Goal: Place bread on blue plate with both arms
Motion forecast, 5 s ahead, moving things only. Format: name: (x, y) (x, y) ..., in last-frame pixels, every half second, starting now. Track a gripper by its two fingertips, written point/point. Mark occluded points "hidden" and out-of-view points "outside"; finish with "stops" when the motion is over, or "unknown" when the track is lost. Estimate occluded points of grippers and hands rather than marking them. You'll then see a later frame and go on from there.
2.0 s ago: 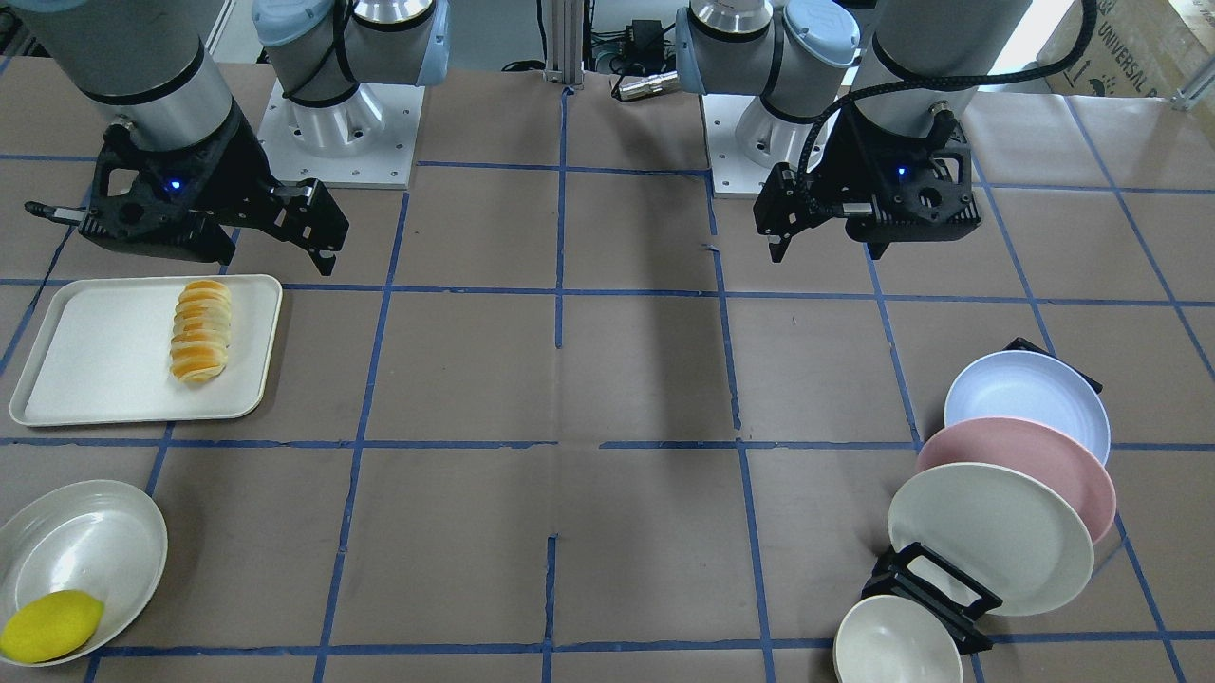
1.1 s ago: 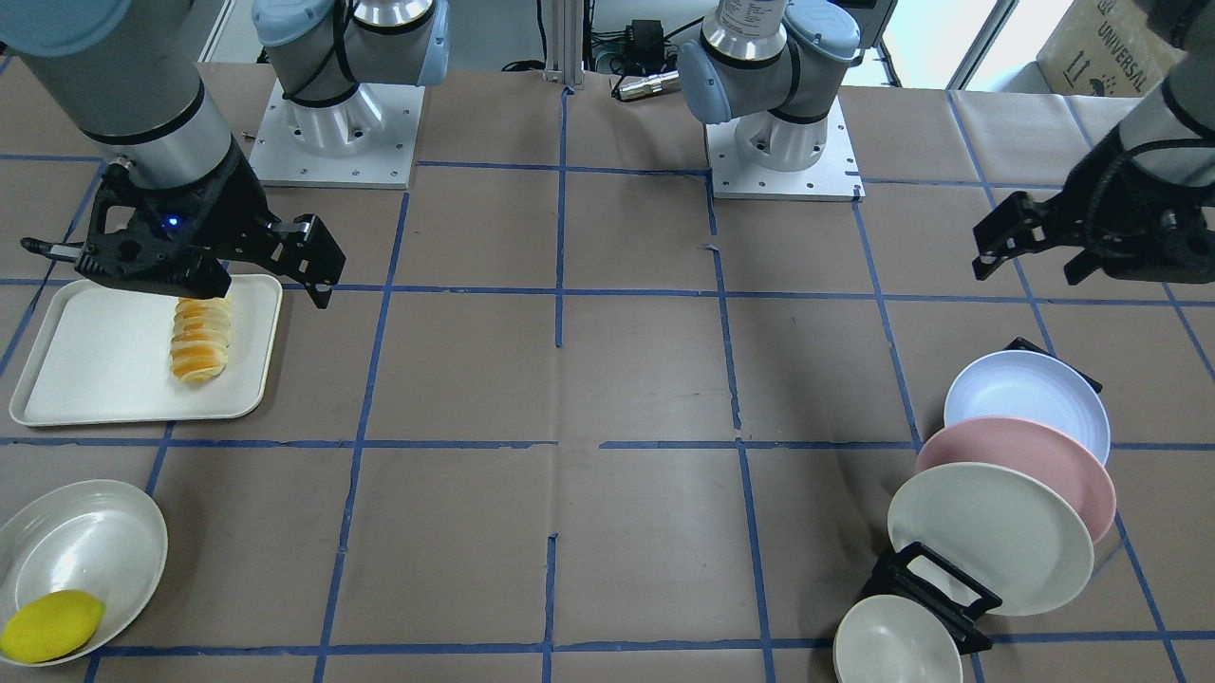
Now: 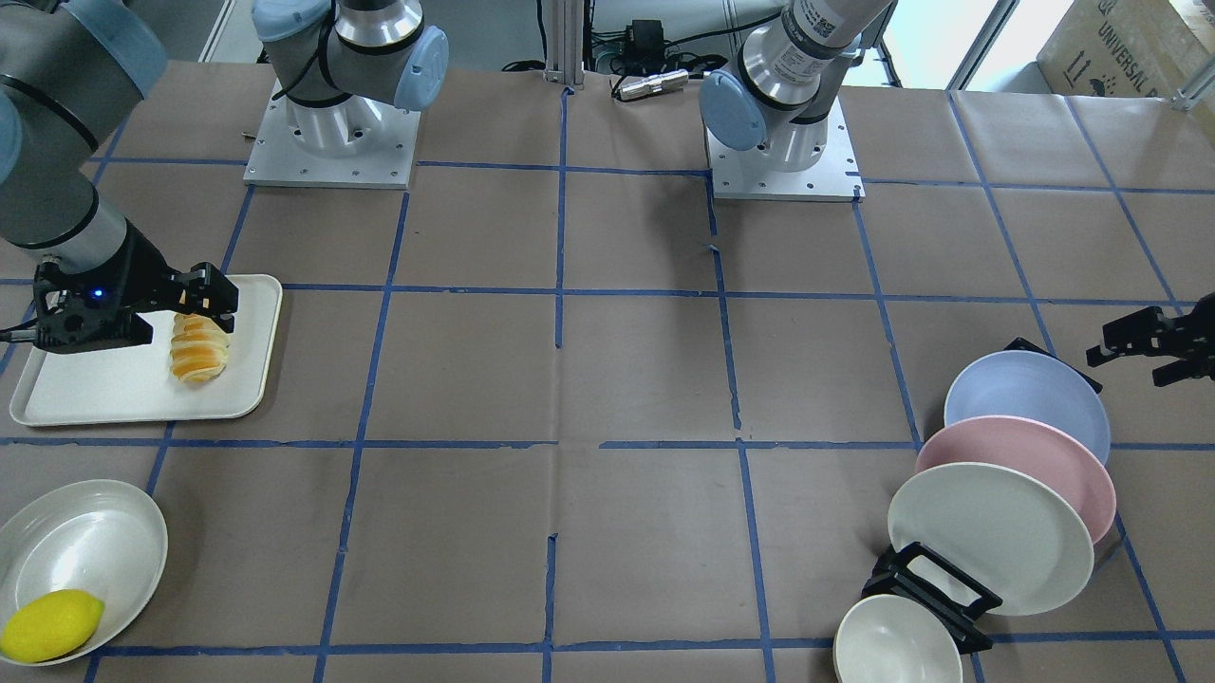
striped bread loaf: (199, 330) (199, 330) (199, 330) (199, 330) (199, 330) (201, 330) (203, 329) (204, 328) (201, 328) (198, 328) (148, 305)
blue plate: (1027, 419) (1027, 419) (1027, 419) (1027, 419) (1028, 416) (1026, 396) (1020, 359) (986, 332) (851, 342) (717, 353) (619, 406)
robot's left gripper: (1151, 378)/(1090, 360) (1134, 427)/(1076, 410) (1124, 454)/(1070, 437) (1102, 456)/(1073, 447) (1096, 449)/(1089, 447) (1108, 424)/(1104, 423) (1100, 378)/(1098, 377) (1038, 323)/(1035, 322) (914, 334)/(911, 334) (764, 392)/(761, 392) (659, 450)/(656, 450)
robot's right gripper: (229, 329)/(152, 338) (223, 324)/(155, 339) (235, 317)/(172, 334) (238, 324)/(176, 342) (234, 330)/(177, 346) (223, 323)/(156, 342) (214, 324)/(149, 342) (229, 316)/(167, 334) (230, 317)/(181, 331) (194, 320)/(186, 322) (137, 284)/(126, 286)

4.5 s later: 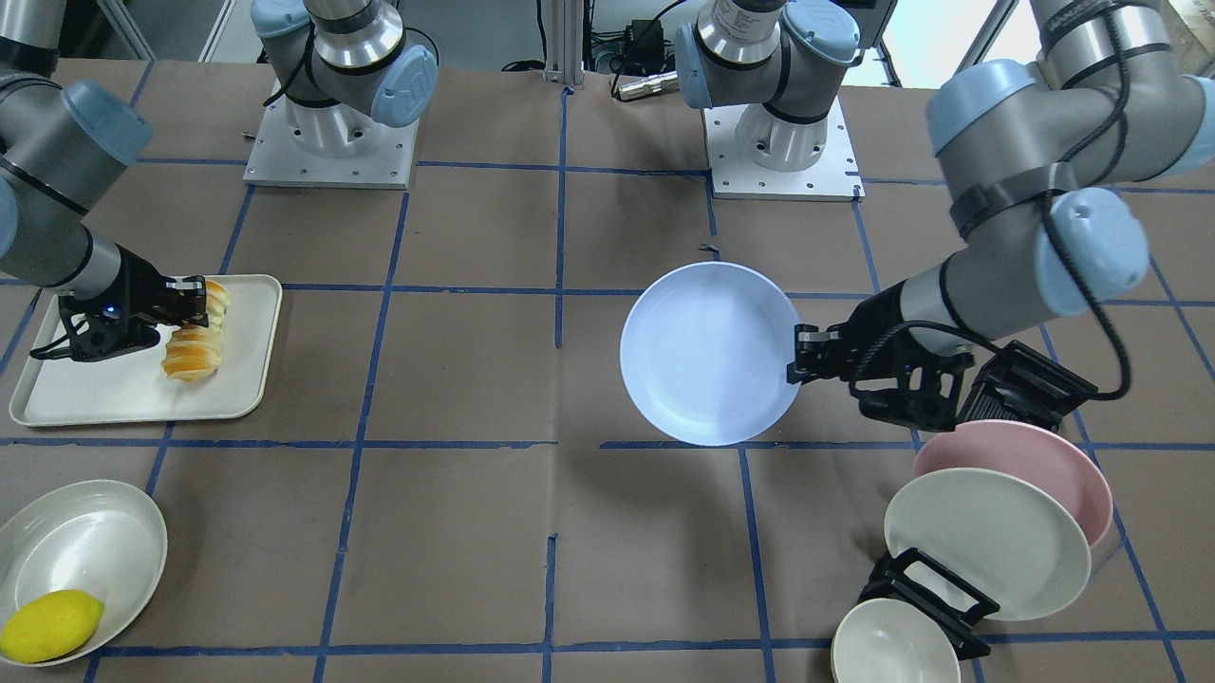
striped bread loaf: (197, 328) (146, 304) (214, 300) (364, 310) (480, 338) (525, 402) (551, 436) stops
blue plate: (712, 353) (615, 408) (572, 436) (567, 444) stops
robot's left gripper: (759, 395)/(756, 395) (657, 452)/(654, 451) (639, 482)/(632, 480) (733, 453)/(676, 445) (847, 373)/(770, 372) (884, 301)/(798, 301) (879, 283)/(790, 282) stops
robot's right gripper: (192, 319)/(183, 321) (137, 283)/(126, 285) (257, 266)/(247, 267) (392, 266)/(383, 267) (497, 318)/(489, 319) (542, 393)/(534, 394) (562, 430)/(554, 431) (576, 430)/(540, 431) (582, 435)/(511, 436) (498, 463)/(409, 463) (378, 405)/(279, 401)

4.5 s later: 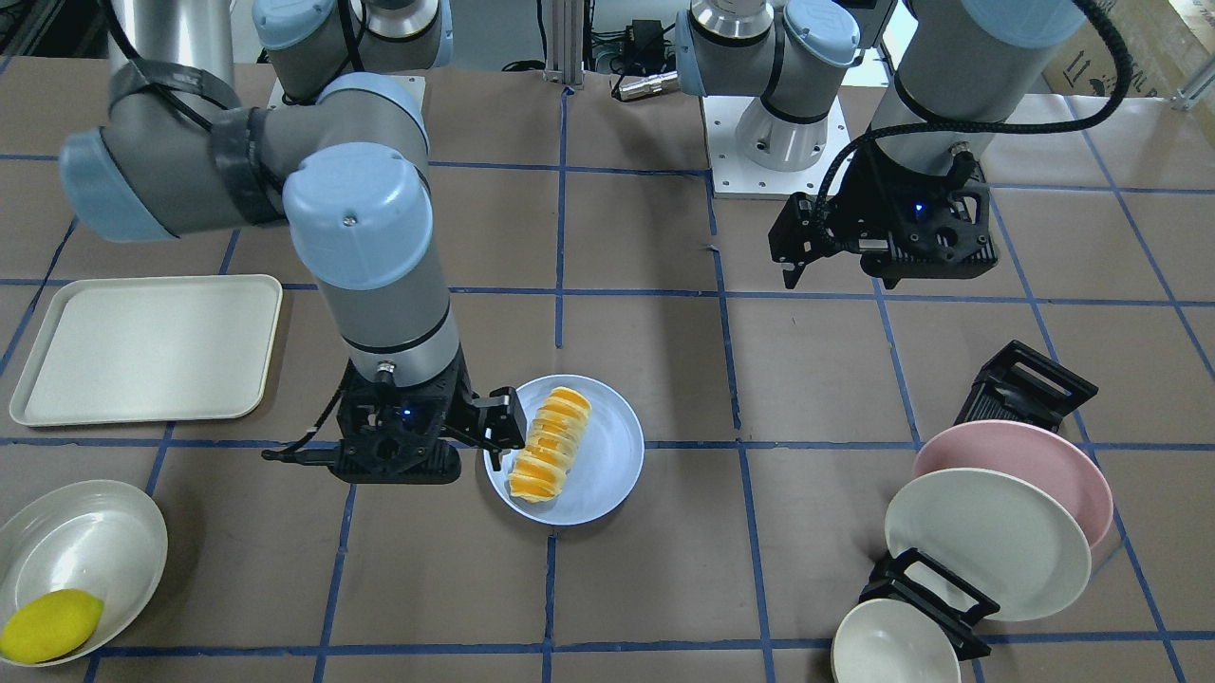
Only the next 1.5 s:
robot's right gripper: (495, 462)/(404, 461) (373, 402)/(274, 398) (305, 286)/(203, 288) (303, 238)/(203, 239)

